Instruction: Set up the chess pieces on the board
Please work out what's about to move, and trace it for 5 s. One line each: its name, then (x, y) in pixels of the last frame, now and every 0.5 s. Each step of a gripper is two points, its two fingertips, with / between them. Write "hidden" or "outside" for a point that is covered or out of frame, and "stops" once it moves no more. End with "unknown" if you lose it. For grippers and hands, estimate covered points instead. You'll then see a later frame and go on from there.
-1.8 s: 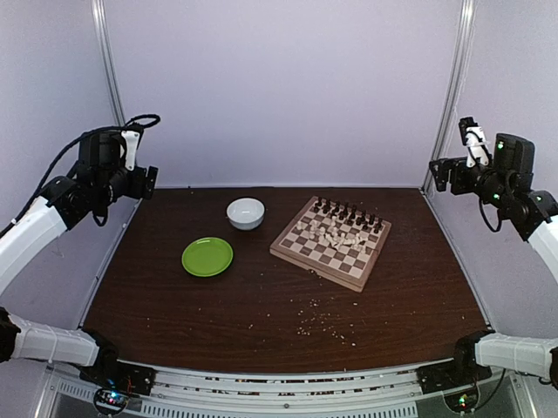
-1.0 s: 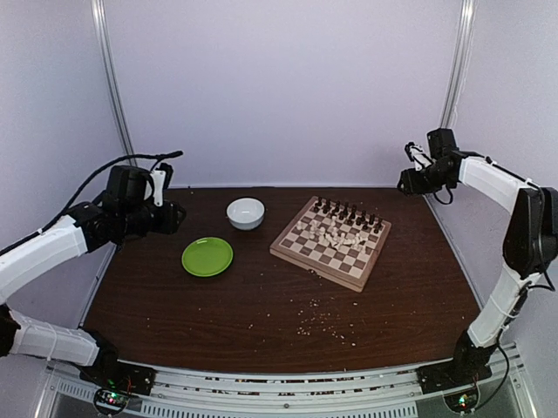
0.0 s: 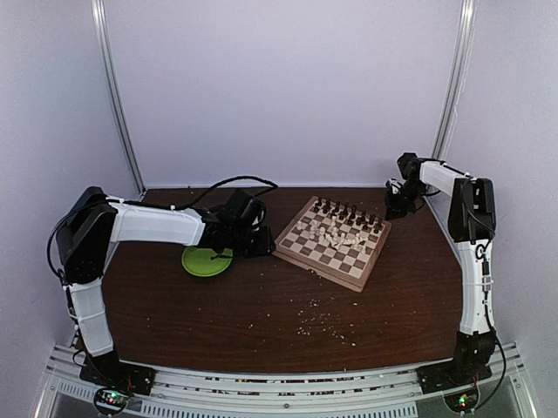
wooden chessboard: (331, 242) (330, 244) (329, 246) (329, 246) (328, 252) (327, 267) (325, 278) (323, 284) (323, 284) (313, 284) (313, 284)
white chess rook: (333, 222) (333, 223) (332, 225) (332, 225) (334, 230) (334, 245) (333, 255) (332, 261) (332, 261) (325, 266) (325, 266)
white chess pawn: (300, 225) (299, 224) (298, 223) (298, 223) (299, 226) (300, 235) (299, 243) stops
white chess pawn: (363, 248) (359, 252) (353, 257) (353, 257) (348, 265) (338, 285) (330, 298) (325, 306) (325, 306) (303, 307) (303, 307)
white chess pawn: (361, 240) (359, 244) (357, 249) (357, 249) (353, 256) (348, 276) (343, 290) (339, 298) (339, 298) (323, 302) (323, 302)
tall white chess piece: (348, 242) (345, 244) (341, 247) (341, 247) (338, 254) (331, 272) (326, 284) (322, 291) (322, 291) (308, 293) (308, 293)
robot's left gripper: (264, 248)/(274, 246) (258, 231)/(269, 227) (261, 229)/(275, 224) (274, 227)/(286, 223) (277, 228)/(288, 225) (280, 235)/(290, 233) (275, 241)/(288, 240) (252, 244)/(257, 244) (261, 273)/(261, 273) (252, 279)/(254, 279) (272, 239)/(283, 244)
robot's right gripper: (388, 218)/(389, 218) (390, 228)/(390, 228) (393, 240)/(394, 240) (393, 240)/(394, 240) (391, 248)/(392, 248) (389, 269)/(390, 269) (385, 288)/(386, 288) (384, 255)/(385, 255) (383, 280)/(383, 280) (372, 301)/(373, 301) (389, 266)/(395, 265)

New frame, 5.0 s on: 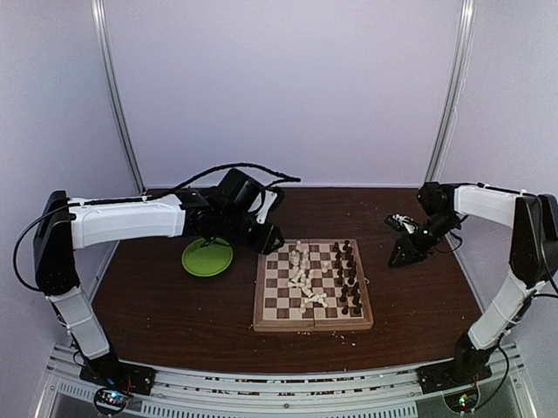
white chess rook: (325, 266) (325, 266) (325, 266) (325, 266) (315, 256) (301, 249) (281, 247) (271, 246) stops
robot's left gripper: (272, 239)/(283, 244) (312, 241)/(325, 255) (320, 252)/(330, 263) (323, 266)/(327, 271) (324, 263)/(326, 265) (295, 239)/(298, 241) (268, 243)/(271, 244) (269, 247)/(272, 248) (270, 244)/(273, 246) (265, 241)/(276, 246) (292, 217)/(302, 221)
robot's right gripper: (389, 266)/(395, 265) (406, 234)/(419, 225) (406, 236)/(422, 226) (406, 237)/(421, 226) (404, 239)/(420, 228) (403, 241)/(419, 230) (402, 242)/(418, 231) (401, 245)/(417, 234) (400, 246)/(416, 235) stops

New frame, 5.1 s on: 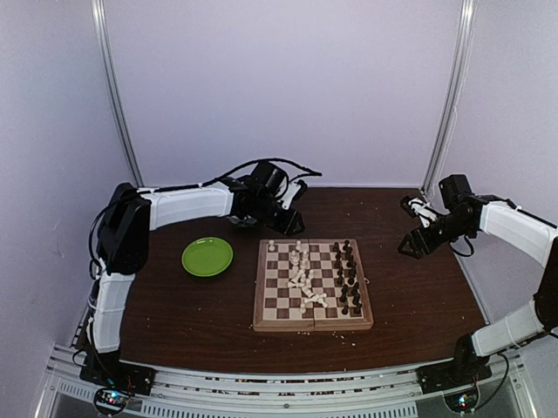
white chess pawn: (298, 246) (298, 246) (298, 246) (289, 257) (276, 274) (264, 291) (268, 300) (277, 309) (282, 313) stops
robot's left gripper: (294, 226)/(303, 230) (294, 243)/(302, 247) (298, 241)/(304, 243) (300, 241)/(303, 242) (284, 211)/(286, 212) (264, 285)/(265, 287) (271, 294)/(273, 296) (281, 306)/(283, 308) (284, 308)/(286, 310) (282, 305)/(288, 314) (295, 285)/(302, 296)
robot's right gripper: (399, 250)/(414, 239) (399, 251)/(414, 240) (398, 252)/(414, 241) (398, 252)/(414, 241) (389, 246)/(404, 232) (351, 249)/(361, 230) (352, 256)/(363, 237) stops

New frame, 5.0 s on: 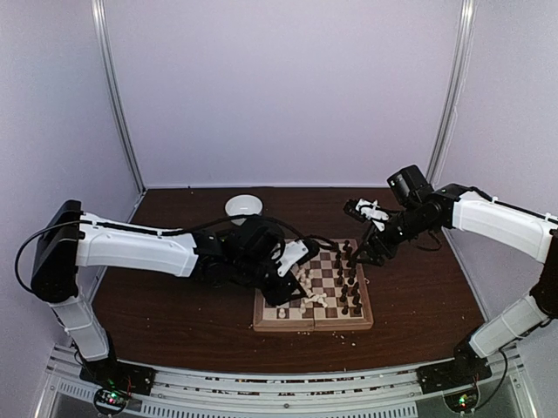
white chess pawn: (303, 307) (303, 307) (303, 307) (297, 306) (284, 303) (280, 303) (279, 303) (279, 303) (279, 303) hidden hidden
white chess pawn: (323, 302) (323, 302) (323, 302) (323, 302) (323, 302) (323, 302) (323, 302) (323, 302) (320, 303) (315, 303) (313, 296)
robot's left gripper: (297, 285)/(304, 295) (300, 294)/(308, 305) (303, 300)/(307, 306) (300, 300)/(302, 302) (287, 298)/(289, 300) (283, 295)/(287, 301) (292, 283)/(297, 291) (304, 292)/(308, 300) (306, 297)/(310, 304) (298, 301)/(300, 305) (297, 293)/(300, 296)
robot's right gripper: (352, 260)/(362, 240) (353, 261)/(363, 241) (353, 261)/(363, 241) (353, 263)/(363, 243) (353, 264)/(362, 244) (352, 264)/(362, 244) (353, 265)/(362, 245) (353, 264)/(363, 245) (353, 264)/(363, 245) (352, 266)/(361, 248) (334, 268)/(340, 261)

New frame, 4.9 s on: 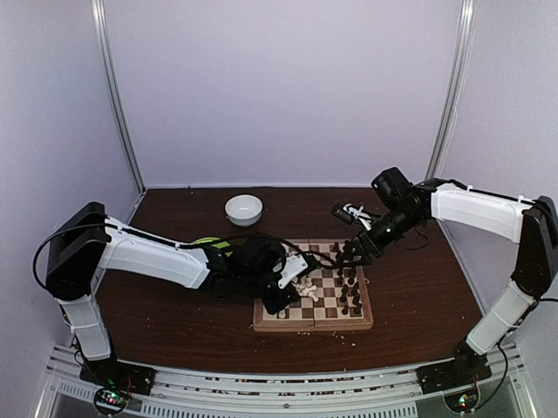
white chess pawn: (313, 297) (314, 293) (315, 289) (316, 285) (313, 284) (310, 282) (315, 276) hidden hidden hidden hidden
tall white chess piece: (306, 292) (305, 290) (304, 288) (303, 286) (304, 285) (303, 285) (301, 283) (298, 281) hidden hidden hidden
robot's left gripper: (296, 295)/(298, 298) (296, 289)/(299, 292) (297, 287)/(300, 290) (298, 286)/(301, 289) (298, 286)/(300, 289) (297, 287)/(299, 290) (295, 286)/(297, 289) (292, 282)/(294, 285) (290, 285)/(292, 287) (285, 288)/(287, 290) (279, 291)/(282, 293)
robot's right gripper: (339, 265)/(346, 255) (323, 283)/(328, 280) (312, 283)/(318, 283) (307, 280)/(312, 281) (308, 276)/(311, 277) (309, 276)/(311, 276) (314, 275)/(315, 274) (332, 275)/(333, 273) (315, 305)/(315, 301) (310, 308)/(310, 304) (307, 310)/(306, 306)

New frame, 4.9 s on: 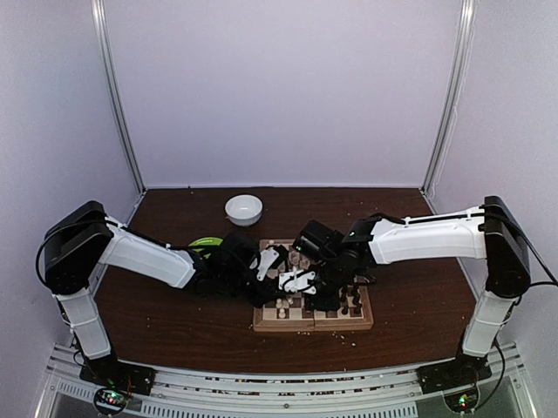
tall white chess piece: hidden hidden (293, 276) (293, 274) (294, 273) (293, 273) (290, 274) (280, 276) (265, 274) (250, 273) (242, 273)
robot's left gripper: (280, 292)/(282, 293) (279, 291)/(282, 293) (284, 282)/(286, 284) (286, 280)/(288, 282) (287, 277)/(289, 279) (287, 277)/(289, 279) (284, 277)/(287, 279) (271, 277)/(274, 278) (258, 268)/(260, 269) (241, 274)/(243, 275) (235, 275)/(238, 275)
robot's right gripper: (307, 310)/(307, 306) (306, 312)/(306, 304) (320, 298)/(319, 286) (312, 267)/(317, 262) (301, 267)/(305, 268) (297, 265)/(300, 267) (299, 265)/(300, 266) (313, 262)/(314, 260) (297, 289)/(297, 286) (283, 286)/(284, 282) (283, 291)/(284, 287)

